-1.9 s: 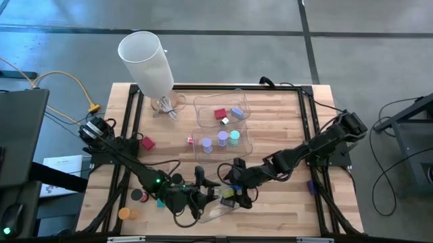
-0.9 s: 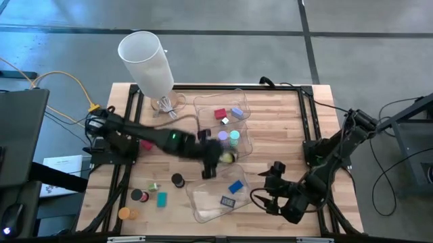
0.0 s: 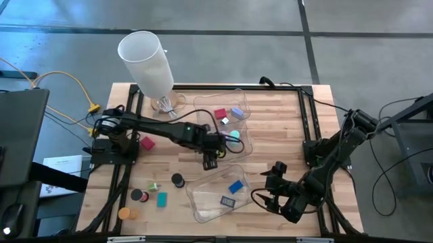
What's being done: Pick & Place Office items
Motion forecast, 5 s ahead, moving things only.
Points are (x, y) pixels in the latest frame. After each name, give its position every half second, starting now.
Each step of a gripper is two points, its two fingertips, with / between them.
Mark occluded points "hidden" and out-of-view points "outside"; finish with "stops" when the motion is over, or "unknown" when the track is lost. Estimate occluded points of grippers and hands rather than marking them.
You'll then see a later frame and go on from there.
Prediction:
black and lime-green cylinder: (220, 153) (219, 147) (216, 154) (212, 156) (210, 156) hidden hidden hidden hidden hidden hidden
robot's left gripper: (214, 145)/(216, 154) (213, 140)/(215, 148) (211, 147)/(212, 155) (205, 147)/(207, 156) (201, 149)/(204, 157) (200, 151)/(204, 159) (202, 151)/(207, 158) (203, 151)/(208, 158) (203, 152)/(208, 159) (204, 151)/(209, 161) (205, 150)/(212, 160)

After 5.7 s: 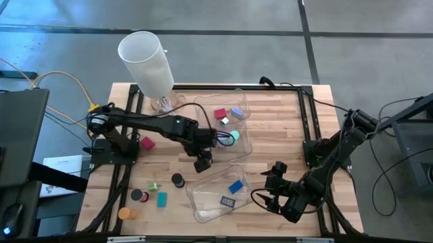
robot's left gripper: (200, 153)/(205, 165) (198, 159)/(199, 172) (197, 165)/(195, 180) (177, 175)/(176, 191) (175, 175)/(177, 190) (175, 175)/(177, 190) (176, 175)/(180, 189) (179, 173)/(183, 189) (181, 175)/(185, 191) (187, 177)/(192, 192) (191, 175)/(196, 190)

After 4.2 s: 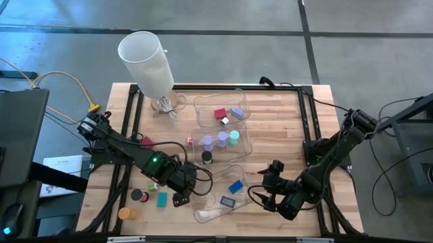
robot's left gripper: (184, 177)/(188, 192) (188, 175)/(193, 190) (191, 176)/(194, 191) (191, 174)/(194, 190) (191, 175)/(195, 190) (191, 175)/(195, 191) (191, 176)/(195, 191) (186, 179)/(191, 194) (190, 178)/(193, 193) (194, 181)/(196, 197) (189, 180)/(193, 195)

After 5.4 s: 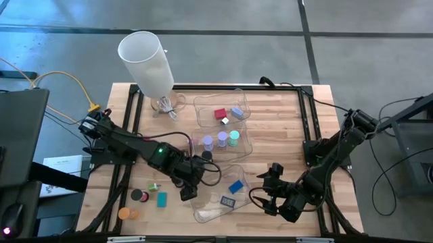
robot's left gripper: (193, 172)/(197, 188) (179, 162)/(186, 176) (163, 148)/(174, 160) (148, 154)/(162, 159) (146, 160)/(161, 158) (149, 155)/(163, 150) (142, 144)/(156, 138) (141, 143)/(153, 135) (144, 147)/(157, 141) (149, 142)/(163, 146) (150, 138)/(160, 148)
robot's right gripper: (253, 196)/(257, 177) (253, 196)/(257, 177) (253, 196)/(256, 177) (253, 196)/(256, 177) (256, 199)/(255, 180) (262, 202)/(257, 183) (263, 193)/(258, 176) (260, 188)/(256, 171) (267, 192)/(261, 175) (257, 189)/(254, 171) (243, 186)/(244, 168)

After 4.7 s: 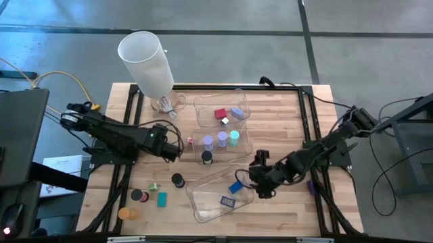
robot's left gripper: (150, 138)/(162, 145) (148, 144)/(156, 155) (151, 135)/(150, 149) (153, 136)/(148, 149) (149, 137)/(144, 150) (151, 138)/(145, 151) (150, 138)/(145, 151) stops
robot's right gripper: (250, 184)/(249, 167) (237, 192)/(239, 174) (228, 203)/(229, 185) (224, 201)/(226, 184) (224, 203)/(227, 185) (226, 205)/(228, 187) stops

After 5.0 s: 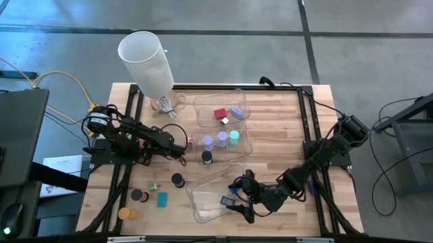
red block: (144, 143) hidden hidden hidden hidden (210, 102) (208, 107) (207, 110) stops
robot's left gripper: (145, 141)/(142, 149) (146, 141)/(142, 149) (156, 138)/(154, 147) (183, 134)/(182, 144) (216, 113)/(217, 124) (212, 99)/(216, 106) (208, 106)/(212, 112) (206, 107)/(210, 114) (207, 104)/(213, 113) (211, 106)/(216, 118) (204, 144)/(205, 159)
robot's right gripper: (226, 207)/(228, 188) (227, 207)/(228, 188) (227, 208)/(228, 189) (228, 208)/(228, 188) (230, 209)/(229, 189) (238, 214)/(236, 193) (245, 199)/(244, 180) (247, 190)/(246, 171) (248, 191)/(246, 173) (251, 195)/(248, 176) (276, 210)/(274, 193)

